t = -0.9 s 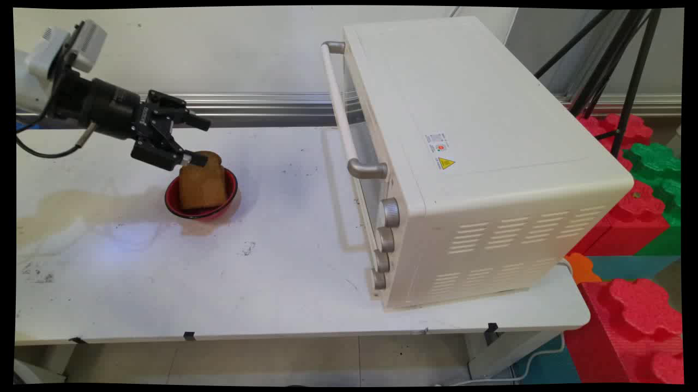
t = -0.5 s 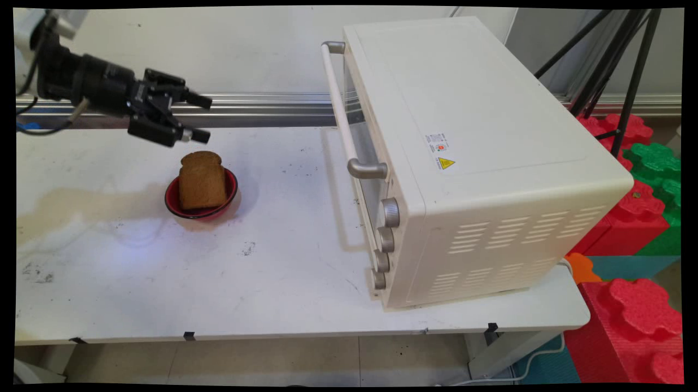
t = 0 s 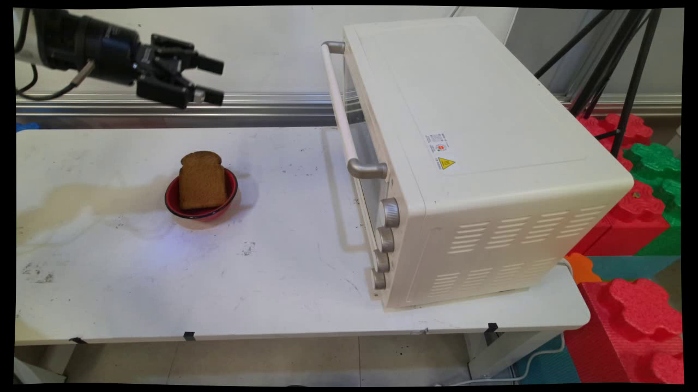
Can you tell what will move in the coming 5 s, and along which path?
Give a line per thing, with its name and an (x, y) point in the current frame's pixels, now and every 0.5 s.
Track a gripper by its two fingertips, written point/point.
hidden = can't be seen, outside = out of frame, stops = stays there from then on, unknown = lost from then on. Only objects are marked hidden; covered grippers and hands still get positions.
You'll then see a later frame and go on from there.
glass oven door with handle: (361, 149) (361, 149) (361, 149) (361, 149) (361, 149) (361, 149) (360, 149) (354, 150) (348, 151) (337, 156) (323, 162)
black robot gripper: (222, 68)/(222, 98) (258, 43)/(261, 71) (285, 49)/(290, 76) (311, 56)/(318, 82) (334, 66)/(340, 88) (345, 80)/(346, 94) (355, 93)/(350, 99) (349, 102)/(344, 108) (343, 111)/(339, 117) (322, 124)/(318, 131) (296, 138)/(293, 147)

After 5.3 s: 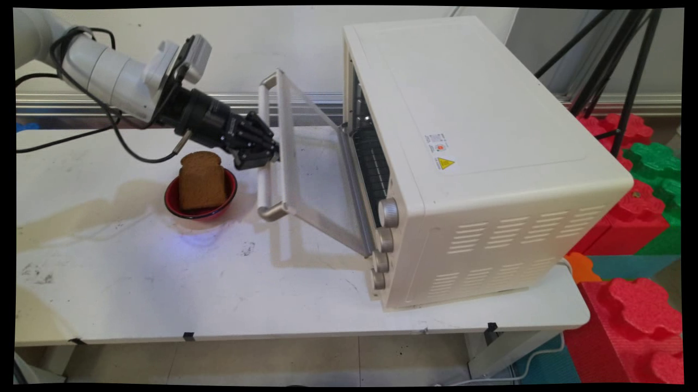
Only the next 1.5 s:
glass oven door with handle: (314, 166) (305, 175) (301, 183) (299, 189)
black robot gripper: (279, 148)/(276, 157) (261, 171)/(258, 180) (250, 187)/(247, 196) (243, 201)/(240, 210)

